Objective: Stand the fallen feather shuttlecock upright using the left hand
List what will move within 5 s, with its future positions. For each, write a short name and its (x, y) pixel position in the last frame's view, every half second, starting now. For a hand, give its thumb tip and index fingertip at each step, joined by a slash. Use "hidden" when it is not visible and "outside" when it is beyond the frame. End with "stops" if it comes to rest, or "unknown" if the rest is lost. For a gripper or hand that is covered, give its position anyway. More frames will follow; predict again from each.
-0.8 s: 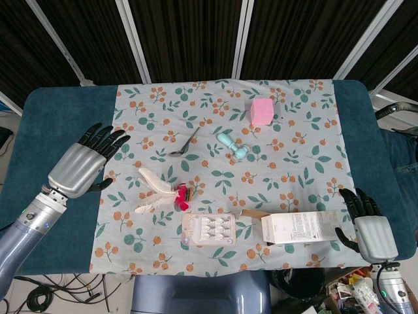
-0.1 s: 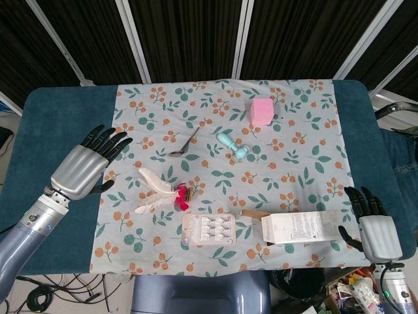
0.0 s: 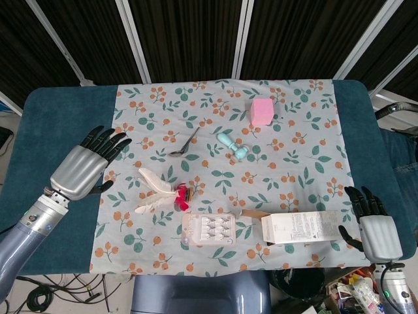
white feather shuttlecock with red base: (165, 193) (165, 193) (165, 193) (165, 193) (165, 193) (165, 193) (165, 193) (165, 193) (165, 193) (162, 190) (163, 185)
left robot hand: (112, 182)/(131, 140) (98, 193)/(115, 154) (94, 206)/(110, 172) (105, 212)/(118, 188) (121, 211)/(131, 193) (138, 209)/(144, 196) (146, 207)/(150, 198) (145, 206)/(148, 198) (143, 204)/(146, 199) (143, 197)/(145, 192) (150, 189)/(154, 183)
right robot hand: (340, 226)/(346, 188) (341, 226)/(347, 187) (342, 225)/(349, 187) (343, 225)/(350, 186) (344, 224)/(351, 186) (345, 223)/(353, 185) stops

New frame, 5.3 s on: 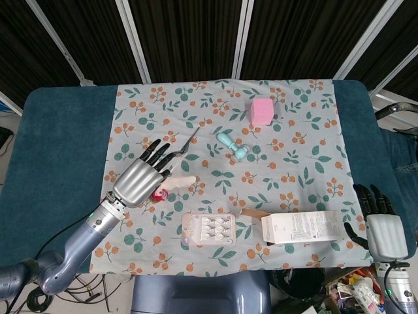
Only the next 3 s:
white feather shuttlecock with red base: (167, 181) (184, 175) (192, 179) (196, 186) (199, 192) stops
left robot hand: (160, 184)/(165, 179) (181, 181)/(188, 176) (190, 182)/(196, 177) (194, 185)/(206, 173) (175, 188)/(197, 156) (110, 185)/(124, 140) (72, 203)/(77, 158)

